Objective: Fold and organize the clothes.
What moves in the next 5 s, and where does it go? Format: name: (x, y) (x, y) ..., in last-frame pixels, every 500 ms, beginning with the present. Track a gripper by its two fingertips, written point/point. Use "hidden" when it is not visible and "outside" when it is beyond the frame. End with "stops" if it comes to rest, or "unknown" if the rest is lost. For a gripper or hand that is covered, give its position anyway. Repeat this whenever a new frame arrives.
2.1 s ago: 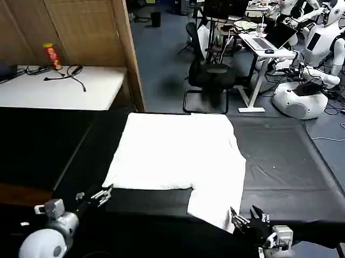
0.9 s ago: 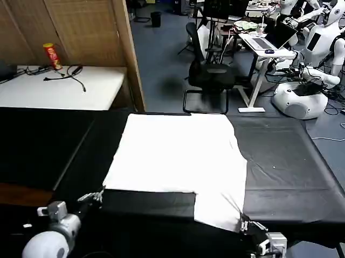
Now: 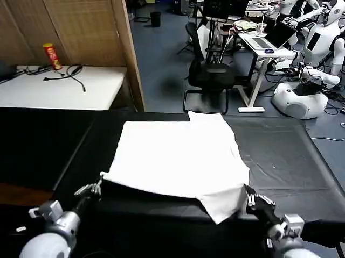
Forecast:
white T-shirt: (183, 161) (180, 150) (180, 149) (180, 148) (181, 151) (180, 158) (180, 166) (180, 171) stops
robot's left gripper: (104, 177)/(104, 177) (107, 163)/(107, 163) (102, 158)/(120, 158) (101, 158)/(118, 158) (109, 170)/(119, 170) (114, 173)/(114, 173) (106, 182)/(106, 182) (91, 198)/(111, 202) (90, 185)/(110, 189) (100, 142)/(117, 142) (114, 134)/(129, 134)
robot's right gripper: (247, 172)/(247, 172) (239, 151)/(239, 151) (226, 146)/(243, 145) (229, 159)/(246, 156) (236, 170)/(242, 169) (244, 174)/(245, 174) (252, 191)/(253, 191) (239, 201)/(259, 198) (237, 165)/(256, 162) (225, 132)/(241, 131) (216, 126)/(231, 125)

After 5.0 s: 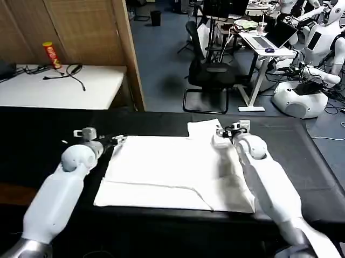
white T-shirt: (180, 172) (180, 172) (180, 172) (179, 172) (177, 172) (176, 178) (176, 183) stops
robot's left gripper: (114, 134)/(129, 134) (115, 136)/(129, 135) (124, 136)/(124, 136) (126, 133)/(126, 133) (121, 132)/(121, 132) (113, 146)/(113, 146) (111, 165)/(111, 165) (102, 175)/(119, 181) (101, 164)/(119, 169) (108, 159)/(122, 159) (116, 163)/(116, 163)
robot's right gripper: (216, 126)/(231, 125) (214, 128)/(228, 128) (220, 130)/(223, 130) (221, 125)/(222, 125) (229, 124)/(230, 124) (236, 144)/(237, 144) (235, 165)/(236, 164) (225, 174)/(241, 166) (232, 158)/(249, 153) (225, 153)/(239, 152) (229, 154)/(230, 154)

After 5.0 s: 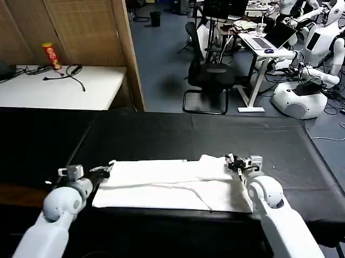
white T-shirt: (175, 185) (175, 176) (175, 176) (175, 176) (168, 176) (156, 174) (145, 173) (147, 173) (154, 174) (158, 174) (158, 174)
robot's left gripper: (116, 163)/(116, 163) (110, 154)/(126, 154) (102, 148)/(118, 150) (103, 165)/(118, 166) (116, 173)/(116, 173) (90, 166)/(90, 166) (82, 157)/(82, 157) (143, 161)/(143, 161) (177, 161)/(177, 161) (182, 166)/(199, 168) (159, 149)/(177, 152)
robot's right gripper: (229, 154)/(230, 154) (223, 147)/(238, 147) (229, 145)/(246, 143) (227, 146)/(244, 143) (226, 145)/(244, 142) (230, 145)/(248, 143) (230, 147)/(249, 144) (237, 151)/(256, 149) (237, 153)/(255, 151) (227, 156)/(245, 153) (196, 165)/(212, 157)

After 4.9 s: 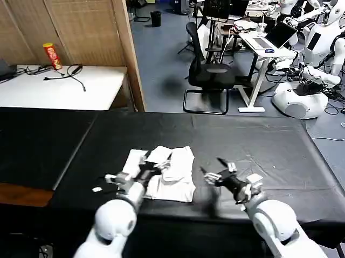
white T-shirt: (158, 174) (158, 174) (158, 174) (158, 174) (158, 174) (158, 174) (150, 173) (129, 170) (108, 167) (111, 168) (136, 172)
robot's left gripper: (172, 152)/(190, 154) (131, 153)/(149, 155) (122, 159)/(140, 160) (121, 159)/(140, 160) (123, 159)/(140, 160) (126, 163)/(142, 162) (133, 166)/(133, 166) (113, 157)/(113, 157) (65, 133)/(65, 133) (123, 154)/(142, 158) (148, 150)/(167, 157)
robot's right gripper: (205, 162)/(221, 155) (165, 180)/(178, 164) (160, 178)/(161, 177) (174, 181)/(175, 181) (187, 181)/(203, 169) (187, 176)/(204, 165) (187, 175)/(204, 164) (198, 170)/(216, 161) (200, 167)/(218, 159) (199, 175)/(217, 169) (180, 178)/(196, 173)

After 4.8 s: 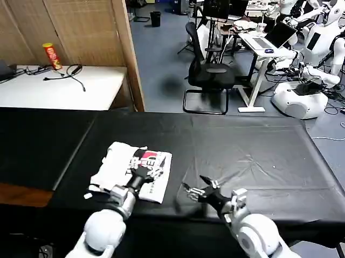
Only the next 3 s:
white T-shirt: (133, 173) (140, 172) (147, 172) (157, 171) (170, 170) stops
robot's left gripper: (151, 153)/(170, 159) (137, 152)/(157, 160) (124, 153)/(144, 160) (119, 155)/(139, 161) (114, 162)/(133, 165) (106, 175)/(127, 176) (100, 205)/(122, 206)
robot's right gripper: (188, 181)/(205, 175) (162, 175)/(177, 170) (169, 170)/(169, 170) (190, 168)/(195, 167) (207, 159)/(223, 151) (226, 165)/(246, 159) (241, 202)/(264, 200)

